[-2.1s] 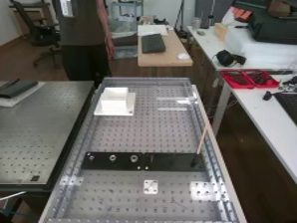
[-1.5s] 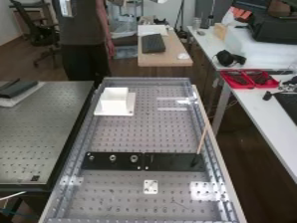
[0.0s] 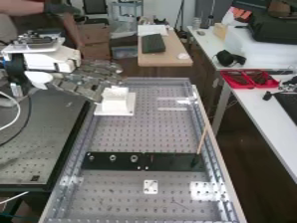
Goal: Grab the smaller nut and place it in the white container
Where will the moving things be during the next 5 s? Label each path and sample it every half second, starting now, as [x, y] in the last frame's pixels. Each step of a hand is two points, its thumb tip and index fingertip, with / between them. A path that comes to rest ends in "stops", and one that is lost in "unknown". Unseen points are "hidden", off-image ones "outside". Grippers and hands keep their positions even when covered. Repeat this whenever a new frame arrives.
five-fingered robot hand: [95, 83]/[121, 70] [89, 108]/[112, 98] [84, 124]/[101, 116] [84, 133]/[98, 126] [84, 143]/[97, 136] [87, 153]/[99, 146] [88, 157]/[98, 151] [88, 158]/[97, 153] [88, 159]/[97, 154] stops
human hand, black glove on the left: [72, 16]/[81, 12] [72, 26]/[82, 23] [71, 33]/[82, 30] [71, 38]/[81, 34] [70, 43]/[81, 39] [72, 47]/[82, 44] [73, 50]/[82, 47] [73, 52]/[82, 48] stops
human hand, bare on the right: [79, 49]/[83, 51] [77, 54]/[81, 57] stops

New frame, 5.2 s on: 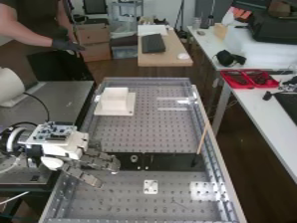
five-fingered robot hand: [89, 159]/[97, 155] [89, 159]/[96, 156] [90, 159]/[95, 157] [90, 159]/[94, 157] [90, 158]/[95, 156] [92, 152]/[97, 150] [96, 134]/[101, 133] [106, 103]/[111, 101] [114, 89]/[118, 87] [116, 90]/[125, 86] [119, 83]/[134, 76]
human hand, black glove on the left: [75, 53]/[82, 50] [75, 53]/[81, 51] [76, 53]/[81, 52] [76, 54]/[80, 52] [75, 53]/[80, 51] [74, 47]/[79, 45] [75, 38]/[80, 36] [81, 29]/[87, 26] [89, 27]/[95, 24] [91, 27]/[100, 24] [91, 26]/[102, 23]

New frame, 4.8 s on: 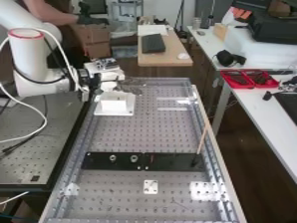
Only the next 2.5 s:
five-fingered robot hand: [117, 92]/[129, 87] [122, 68]/[142, 59] [127, 44]/[154, 31] [132, 29]/[163, 14] stops

